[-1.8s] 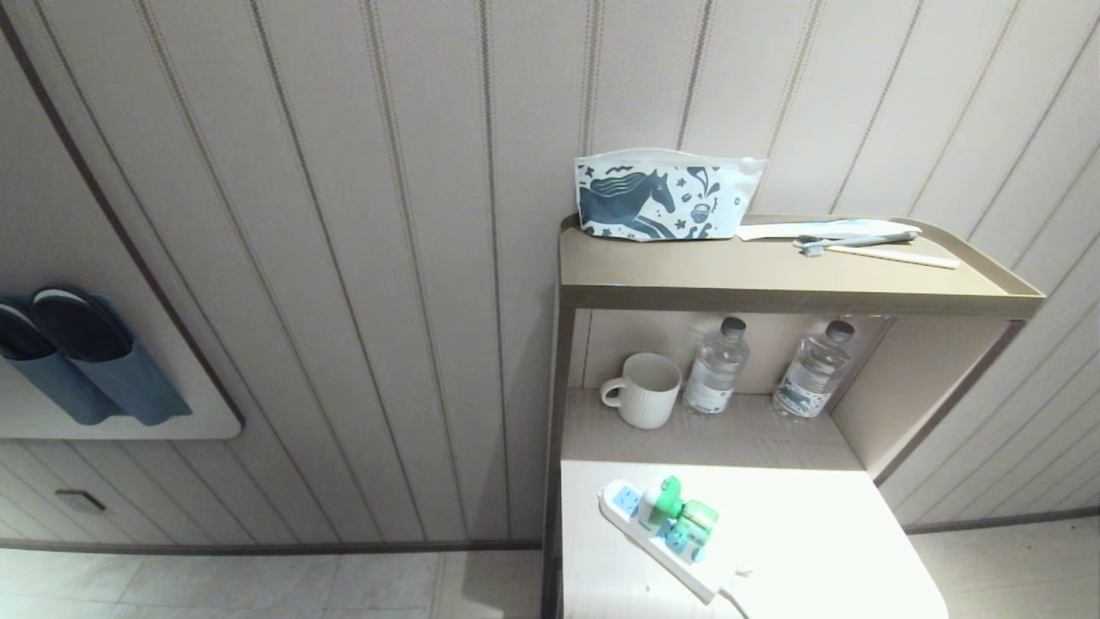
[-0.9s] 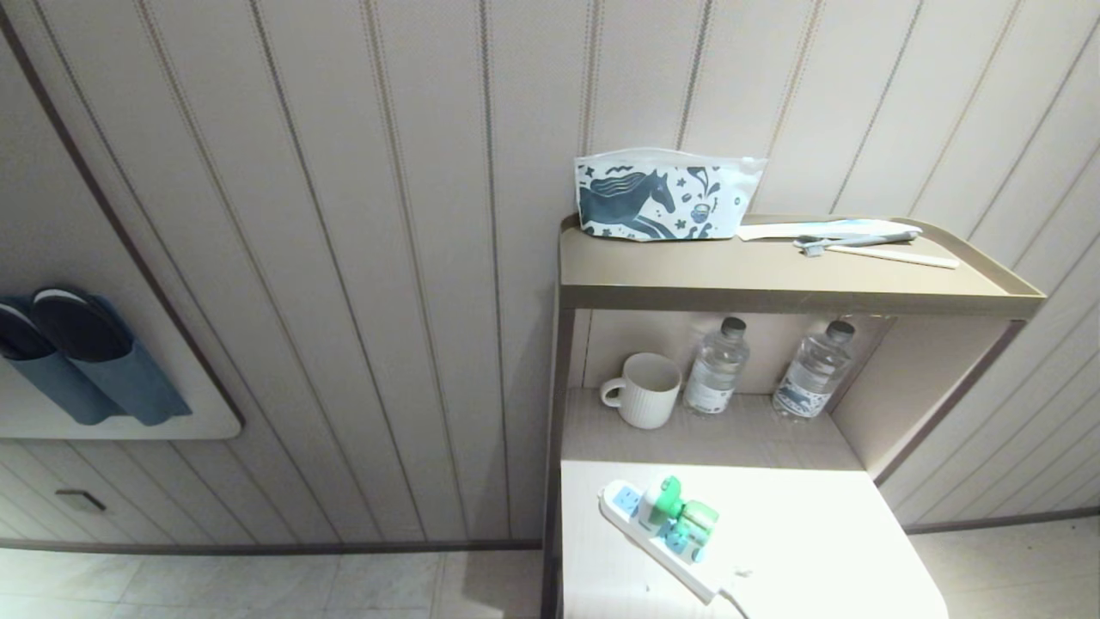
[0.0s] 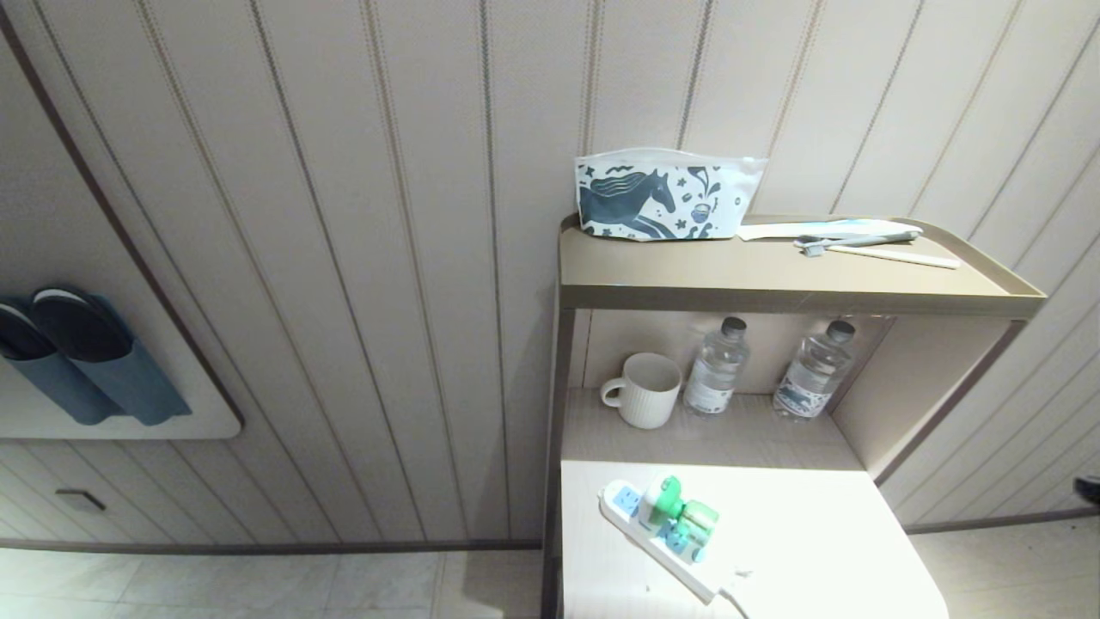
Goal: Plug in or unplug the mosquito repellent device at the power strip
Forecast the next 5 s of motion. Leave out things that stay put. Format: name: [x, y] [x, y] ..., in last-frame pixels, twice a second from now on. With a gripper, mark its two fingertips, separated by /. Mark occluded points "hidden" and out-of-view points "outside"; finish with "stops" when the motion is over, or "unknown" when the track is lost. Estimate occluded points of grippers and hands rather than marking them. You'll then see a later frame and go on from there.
robot's right gripper: [1073, 484]/[1075, 483] [873, 587]/[874, 584] [814, 601]/[816, 598] [759, 597]/[780, 558] [714, 576]/[742, 510] [690, 569]/[716, 492] [667, 555]/[695, 480] [652, 545]/[678, 472] [643, 542]/[668, 470] [646, 522]/[660, 482] [649, 527]/[662, 489]

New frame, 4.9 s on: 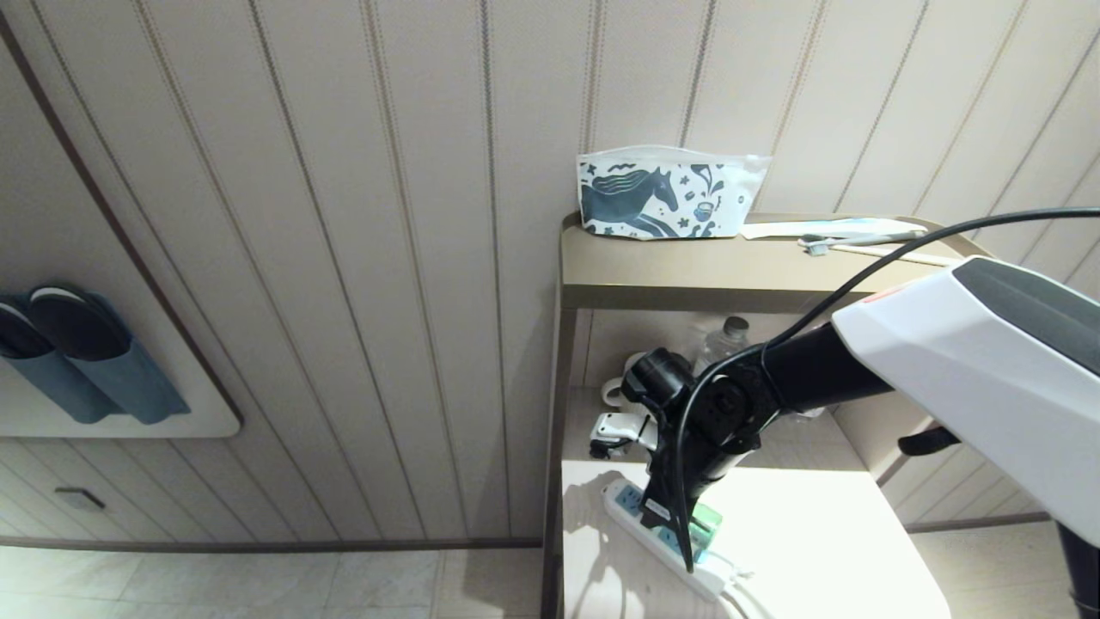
robot's left gripper: outside outside outside [101, 523]/[103, 523] [391, 560]/[393, 561] outside outside outside outside [509, 555]/[511, 556] [525, 531]/[527, 532]

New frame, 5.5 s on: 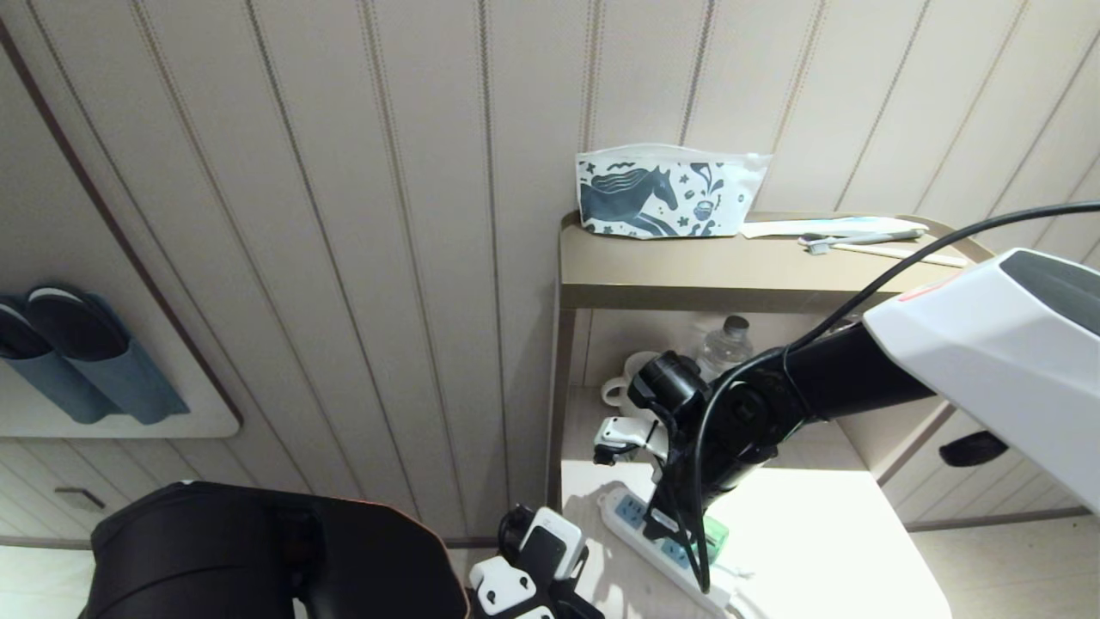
green and white mosquito repellent: [687, 521] [683, 519] [679, 518] [682, 521] [683, 522] [685, 523] [686, 523] [686, 512] [688, 503] [705, 507] [722, 512]
robot's left gripper: [588, 556]/[590, 557] [631, 558]/[632, 560] [636, 556]/[638, 558] [644, 551]/[646, 552] [642, 554]/[644, 555] [627, 523]/[628, 524] [629, 513]/[631, 514] [627, 515]/[629, 516] [626, 520]/[628, 521] [630, 498]/[631, 499] [584, 445]/[585, 446]
robot's right gripper: [649, 534]/[663, 495] [643, 529]/[657, 492] [639, 528]/[654, 490] [643, 534]/[658, 496] [644, 535]/[659, 497] [643, 537]/[658, 499] [644, 538]/[658, 500] [643, 536]/[658, 497] [639, 521]/[654, 483] [649, 514]/[665, 475] [673, 522]/[689, 480]

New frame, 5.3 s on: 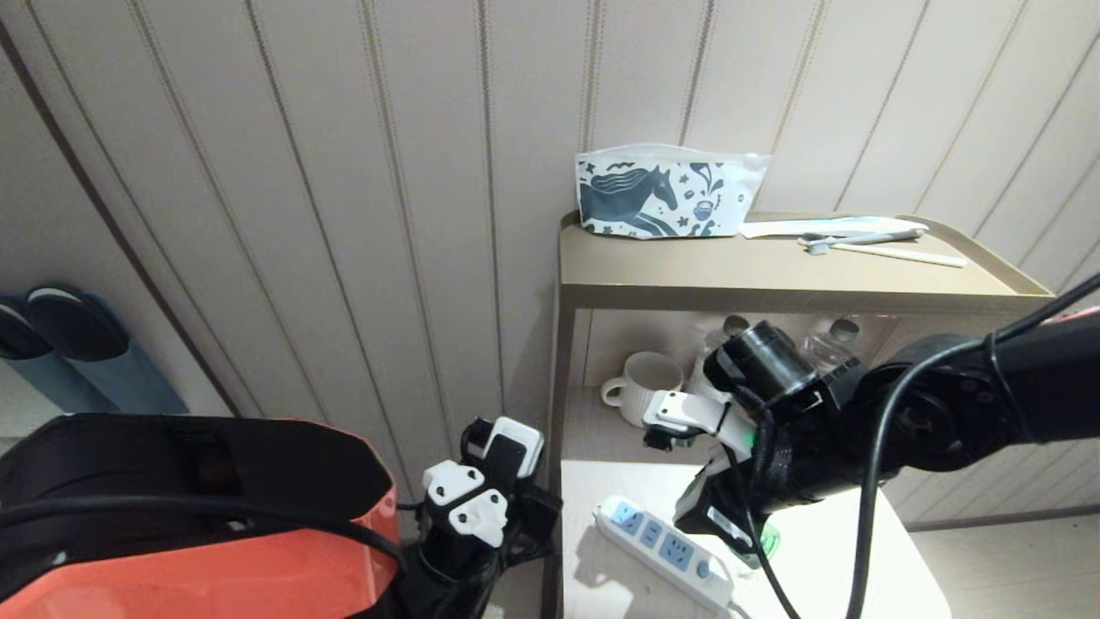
green and white mosquito repellent: [731, 514] [758, 527] [785, 535] [811, 541] [827, 550] [843, 558] [865, 561] [898, 559] [930, 557] [952, 553] [964, 548]
robot's left gripper: [543, 451]/[545, 452] [442, 409]/[444, 410] [269, 337]/[271, 337] [71, 266]/[73, 266] outside outside outside outside outside stops
robot's right gripper: [683, 528]/[699, 484] [707, 535]/[724, 487] [742, 546]/[760, 495] [768, 549]/[787, 496] [781, 559]/[800, 504] [799, 575]/[818, 518] [809, 579]/[828, 521] [818, 579]/[838, 522] [841, 547]/[875, 502] [921, 543]/[970, 515] [967, 490]/[1026, 486]

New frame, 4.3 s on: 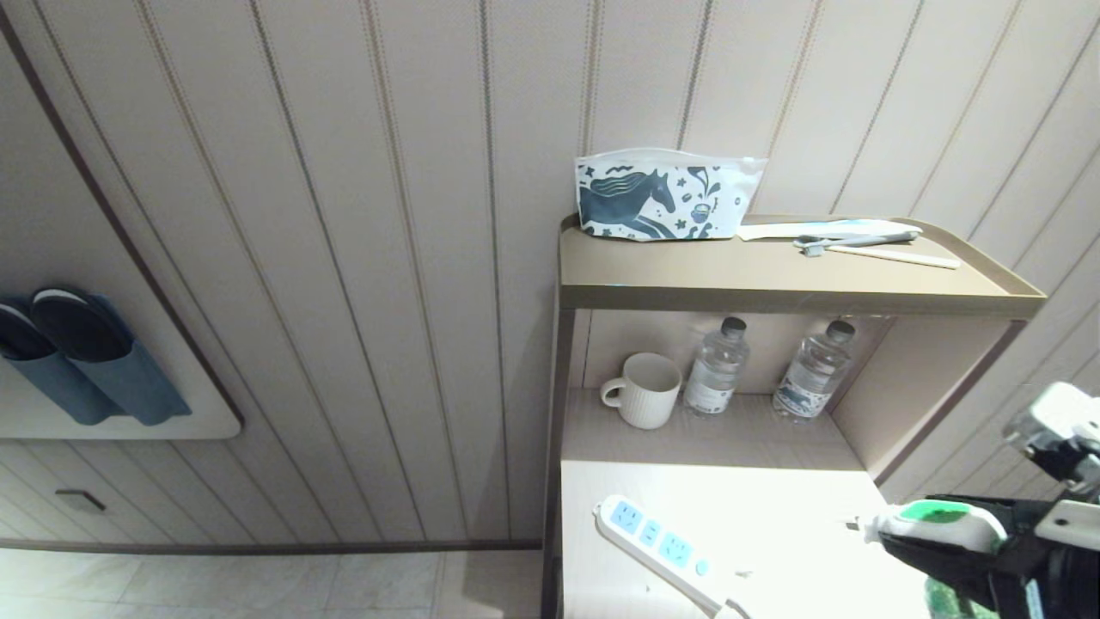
green and white mosquito repellent: [947, 555] [959, 550] [970, 546] [981, 541] [986, 540] [991, 540] [1001, 540] [1020, 535] [1029, 532] [1037, 495] [1042, 436]
white and blue power strip: [663, 555] [663, 555] [663, 555] [663, 555] [663, 555] [665, 553] [671, 538] [682, 516] [699, 486] [706, 471] [706, 471]
robot's right gripper: [884, 540]/[926, 504] [956, 517]/[1013, 502] [950, 495]/[1007, 490] [934, 499]/[987, 493] [936, 498]/[989, 492] [943, 499]/[997, 492] [950, 499]/[1004, 492] [973, 490]/[1028, 482] [976, 489]/[1032, 481] [993, 453]/[1049, 445] [1021, 394]/[1088, 395]

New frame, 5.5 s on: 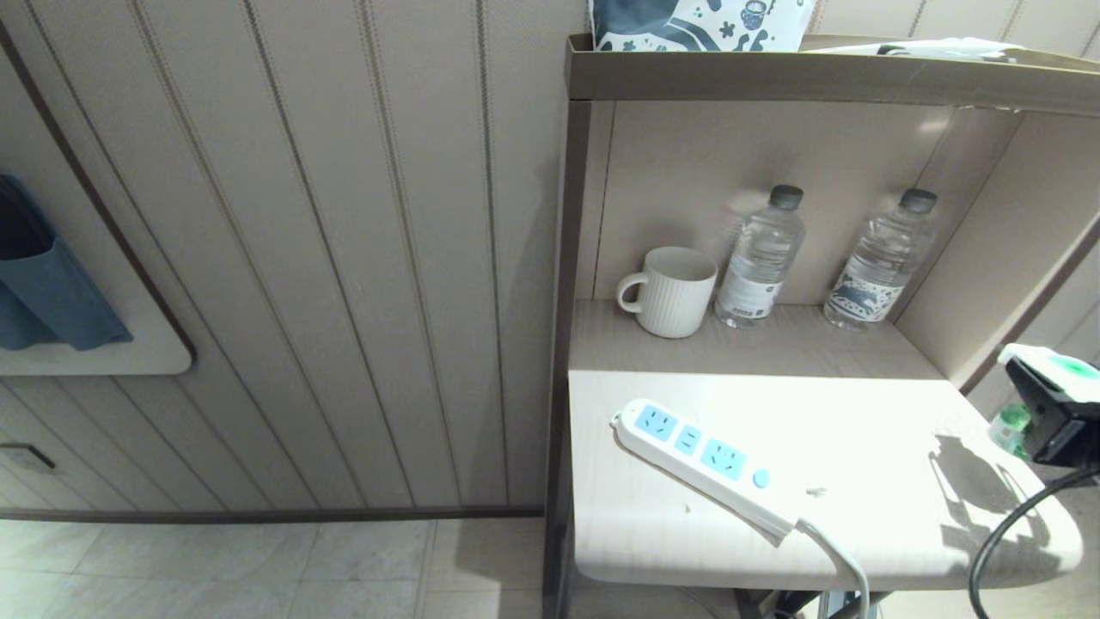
green and white mosquito repellent: [1040, 399] [997, 403] [979, 397] [966, 396] stops
robot's right gripper: [1014, 366]/[1082, 372] [963, 370]/[1029, 375] [949, 359]/[1012, 365] [930, 359]/[991, 364] [913, 359]/[1002, 367] [913, 356]/[1021, 366] [955, 323]/[1067, 334] [1072, 338]/[1081, 339] outside outside outside

